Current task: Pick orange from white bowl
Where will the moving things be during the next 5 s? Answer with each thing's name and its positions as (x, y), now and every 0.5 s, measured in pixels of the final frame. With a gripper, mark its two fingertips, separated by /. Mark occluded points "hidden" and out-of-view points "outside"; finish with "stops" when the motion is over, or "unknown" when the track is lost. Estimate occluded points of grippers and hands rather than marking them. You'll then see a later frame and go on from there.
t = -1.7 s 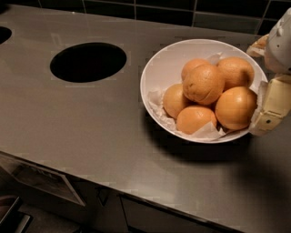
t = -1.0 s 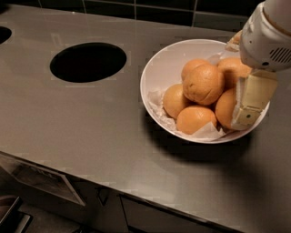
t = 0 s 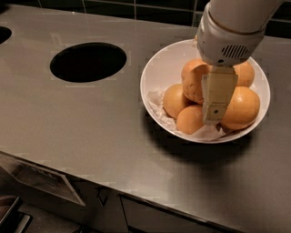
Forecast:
robot gripper: (210, 122)/(195, 45) (210, 118)/(196, 44) (208, 115)/(196, 48) (205, 112)/(195, 55) (202, 109)/(195, 62) (201, 110)/(194, 63) (201, 109)/(193, 64) (201, 108)/(194, 64) (204, 106)/(197, 62) (207, 103)/(201, 60) (207, 105)/(201, 61)

